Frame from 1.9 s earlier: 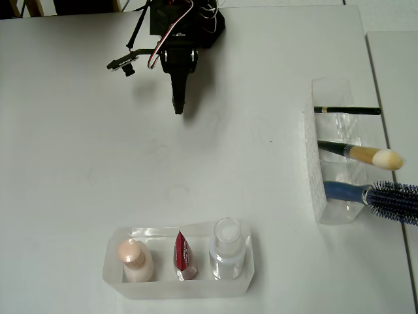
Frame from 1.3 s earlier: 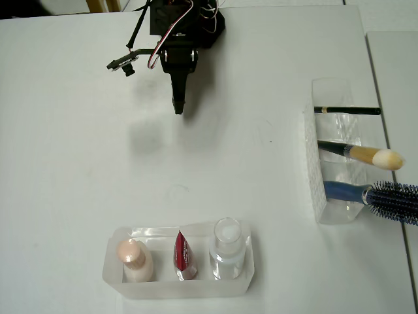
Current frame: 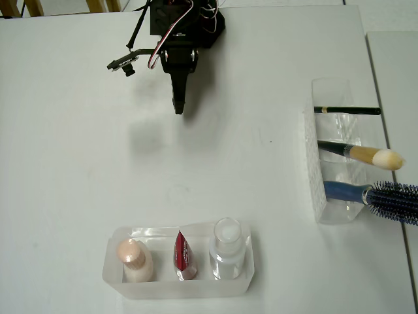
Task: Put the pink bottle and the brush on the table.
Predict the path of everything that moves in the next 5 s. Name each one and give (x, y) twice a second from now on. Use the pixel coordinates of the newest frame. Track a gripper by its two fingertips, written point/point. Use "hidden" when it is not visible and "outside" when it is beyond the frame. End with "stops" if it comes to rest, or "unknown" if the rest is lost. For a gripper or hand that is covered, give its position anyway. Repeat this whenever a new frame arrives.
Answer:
gripper: (178, 113)/(178, 113) (178, 113)/(178, 113) (178, 113)/(178, 113) (177, 112)/(177, 112) (169, 97)/(169, 97) (162, 90)/(162, 90) (139, 107)/(139, 107) (129, 124)/(129, 124) (130, 148)/(135, 149) (115, 179)/(136, 183) (108, 207)/(142, 214)

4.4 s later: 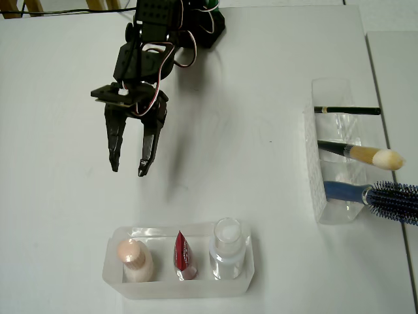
pink nail polish bottle: (135, 261) (135, 261) (135, 261) (135, 261) (135, 261) (135, 261) (135, 261) (135, 262) (137, 262) (132, 251) (131, 221)
gripper: (117, 174)/(135, 177) (109, 201)/(141, 208) (110, 227)/(148, 233) (102, 251)/(140, 258) (108, 263)/(148, 271) (109, 271)/(145, 278) (117, 276)/(139, 280) (119, 277)/(135, 280) (119, 277)/(134, 279) (111, 266)/(126, 269) (107, 236)/(123, 239)

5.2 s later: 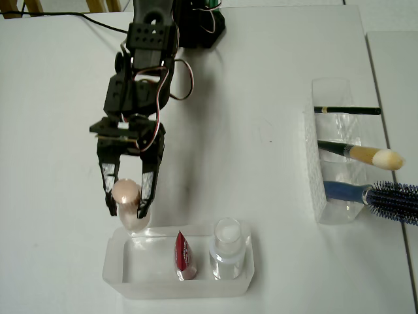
pink nail polish bottle: (131, 205) (135, 160) (114, 127) (89, 100) (62, 78) (56, 78) (48, 79) (55, 83) stops
gripper: (110, 218)/(126, 221) (117, 170)/(132, 172) (108, 134)/(122, 137) (67, 103)/(78, 109) (38, 76)/(46, 84) (28, 72)/(34, 81) (23, 72)/(28, 81) (29, 77)/(34, 85) (30, 76)/(35, 84) (31, 74)/(39, 89) (35, 72)/(53, 105)

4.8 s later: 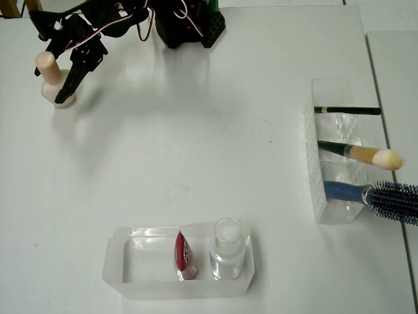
gripper: (34, 75)/(48, 100) (35, 69)/(57, 108) (32, 60)/(58, 105) (14, 46)/(44, 95) (31, 48)/(66, 87) (107, 97)/(168, 115) (195, 134)/(256, 126) (252, 150)/(300, 132) (314, 168)/(343, 149) (359, 172)/(383, 151) (364, 186)/(386, 164)

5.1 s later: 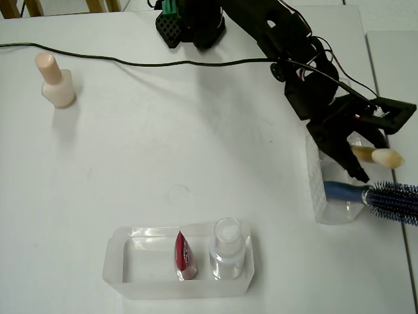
makeup brush with cream bristles: (358, 153) (357, 153) (357, 153) (359, 152) (359, 147) (356, 135) (345, 101) (316, 61) (244, 50) hidden hidden
gripper: (371, 184)/(392, 163) (376, 183)/(389, 169) (364, 182)/(374, 173) (365, 178)/(369, 173) (366, 174)/(369, 171) (368, 158)/(371, 156) (356, 122)/(359, 120) (333, 81)/(336, 79) (214, 77)/(218, 76) (153, 70)/(157, 71) (110, 89)/(113, 89)

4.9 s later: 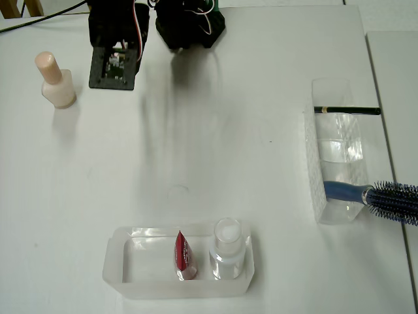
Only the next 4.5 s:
makeup brush with cream bristles: hidden hidden hidden (98, 71) (92, 82) (86, 93) (88, 99) (90, 105) (92, 110) (92, 110)
gripper: (116, 84)/(120, 84) (82, 103)/(86, 104) (77, 100)/(80, 100) (91, 101)/(94, 101) (93, 106)/(95, 106) (89, 107)/(93, 107) (83, 112)/(100, 113) (78, 114)/(110, 116) (64, 116)/(111, 123) (76, 118)/(128, 146)

